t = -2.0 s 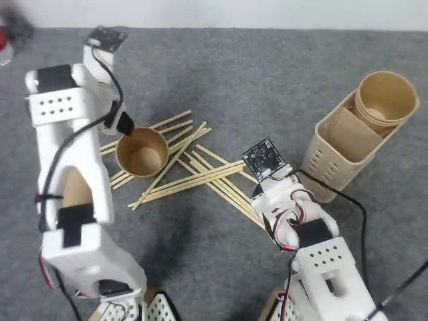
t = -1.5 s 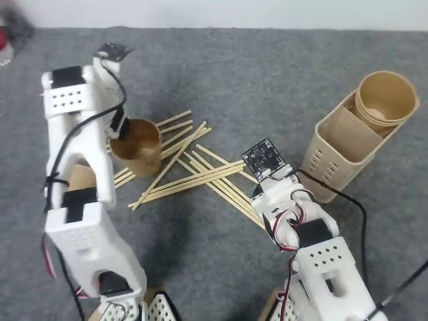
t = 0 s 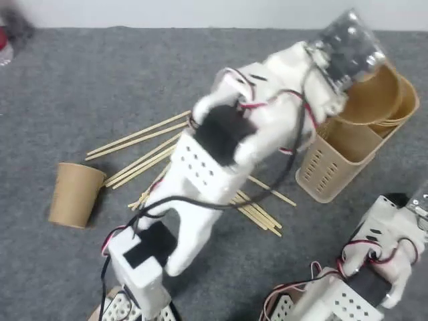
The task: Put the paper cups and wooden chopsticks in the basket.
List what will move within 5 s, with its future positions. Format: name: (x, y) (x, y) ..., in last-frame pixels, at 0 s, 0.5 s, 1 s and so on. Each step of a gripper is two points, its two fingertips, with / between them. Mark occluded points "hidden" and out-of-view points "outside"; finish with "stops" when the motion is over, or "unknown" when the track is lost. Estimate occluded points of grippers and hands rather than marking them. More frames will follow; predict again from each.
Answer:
brown paper cup: (367, 91) (400, 110) (403, 99) (400, 97) (396, 95) (393, 93) (391, 90) (382, 82) (369, 78) (370, 84) (380, 90)
left gripper: (336, 100)/(343, 101) (374, 117)/(381, 119) (383, 111)/(389, 114) (375, 109)/(381, 112) (367, 107)/(373, 110) (362, 105)/(374, 113) (371, 106)/(406, 127) (378, 105)/(405, 125) (371, 107)/(384, 120) (373, 111)/(383, 121) (382, 118)/(392, 130)

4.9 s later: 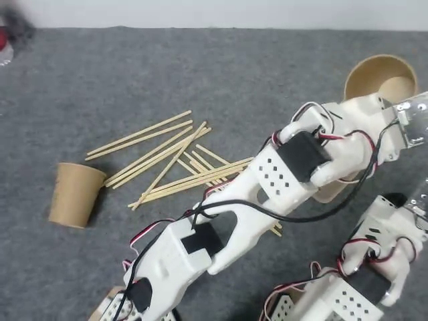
brown paper cup: (381, 89) (377, 96) (387, 88) (377, 79) (384, 90) (388, 96) stops
left gripper: (380, 119)/(388, 129) (391, 112)/(407, 132) (395, 104)/(413, 124) (382, 89)/(395, 103) (391, 91)/(404, 107) (285, 65)/(300, 76) (161, 88)/(176, 92) (79, 157)/(94, 155) (54, 173)/(74, 158) (55, 181)/(76, 160) (60, 183)/(81, 163)
right gripper: (398, 193)/(406, 198) (398, 193)/(406, 198) (396, 191)/(404, 196) (395, 192)/(403, 197) (395, 193)/(403, 197) (390, 191)/(398, 195) (384, 189)/(392, 193) (378, 187)/(387, 191) (372, 187)/(381, 191) (368, 187)/(376, 190) (361, 187)/(370, 189)

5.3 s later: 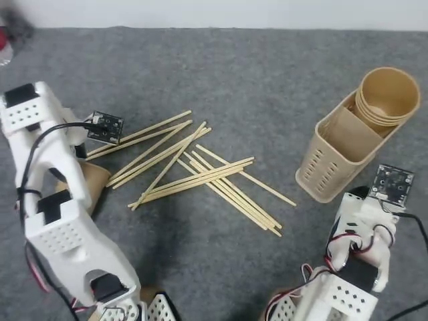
brown paper cup: (78, 191) (79, 191) (78, 182) (76, 173) (75, 162) (72, 149) (96, 76) (264, 33) (349, 55) (371, 65) (363, 68)
left gripper: (62, 183)/(82, 163) (70, 175)/(81, 167) (69, 173)/(79, 167) (67, 171)/(76, 167) (66, 165)/(74, 162) (63, 152)/(71, 149) (89, 85)/(97, 86) (259, 57)/(266, 62) (344, 79)/(350, 84) (370, 88)/(375, 94) (373, 89)/(378, 95)
right gripper: (361, 187)/(370, 189) (355, 185)/(364, 187) (355, 185)/(364, 187) (355, 185)/(364, 187) (355, 185)/(364, 187) (355, 185)/(364, 187) (355, 185)/(364, 187) (393, 193)/(401, 197) (400, 194)/(408, 199) stops

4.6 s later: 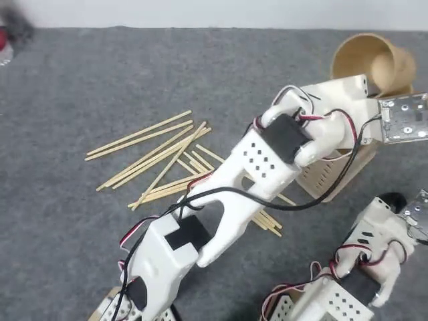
brown paper cup: (373, 66) (360, 69) (377, 86) (380, 82) (380, 74) (387, 88) (390, 94) stops
left gripper: (373, 89)/(379, 95) (372, 89)/(378, 95) (385, 106)/(390, 112) (389, 87)/(394, 102) (397, 66)/(401, 92) (401, 74)/(405, 100) (285, 51)/(295, 68) (160, 73)/(172, 79) (80, 139)/(90, 139) (67, 182)/(76, 182) (62, 195)/(70, 195)
right gripper: (397, 193)/(405, 198) (397, 193)/(405, 198) (397, 193)/(405, 198) (397, 193)/(405, 198) (397, 193)/(405, 198) (397, 193)/(405, 198) (386, 191)/(395, 196) (340, 187)/(349, 188) (276, 182)/(286, 176) (218, 184)/(219, 166) (208, 184)/(206, 161)

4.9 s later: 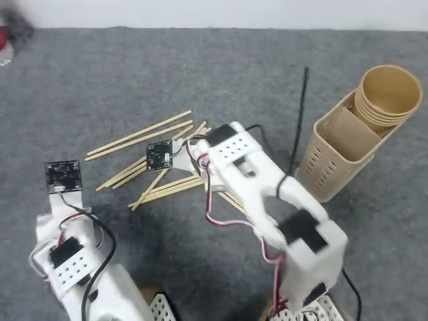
wooden chopstick: (198, 177) (197, 174) (196, 173) (198, 175) (197, 174) (197, 174) (198, 175) (197, 176) (197, 176) (189, 125) (302, 66)
wooden chopstick: (197, 181) (195, 178) (194, 176) (197, 180) (197, 181) (196, 179) (196, 181) (197, 179) (196, 179) (189, 129) (300, 72)
right gripper: (208, 185)/(207, 161) (207, 179)/(205, 160) (206, 176)/(204, 159) (207, 179)/(205, 159) (207, 179)/(205, 160) (207, 178)/(205, 162) (205, 182)/(203, 164) (205, 181)/(203, 173) (204, 181)/(203, 173) (204, 135)/(205, 126) (301, 80)/(312, 77)

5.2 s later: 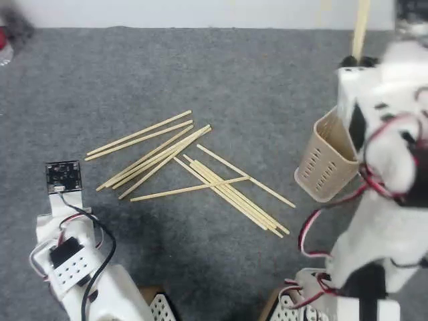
wooden chopstick: (359, 43) (350, 80) (358, 71) (355, 92) (342, 120) (341, 132) stops
wooden chopstick: (356, 50) (345, 84) (343, 99) (334, 146) (324, 143) stops
left gripper: (62, 195)/(70, 195) (62, 195)/(70, 195) (62, 195)/(70, 195) (62, 195)/(70, 195) (62, 195)/(70, 195) (30, 222)/(38, 219) (5, 257)/(12, 251) (2, 261)/(9, 255) stops
right gripper: (349, 58)/(365, 58) (338, 108)/(351, 110) (345, 93)/(358, 95) (339, 112)/(353, 113) (296, 131)/(314, 131) (249, 176)/(254, 163) (221, 189)/(221, 168) (211, 188)/(210, 165) (210, 181)/(211, 159) (212, 173)/(213, 151) (208, 167)/(211, 150)

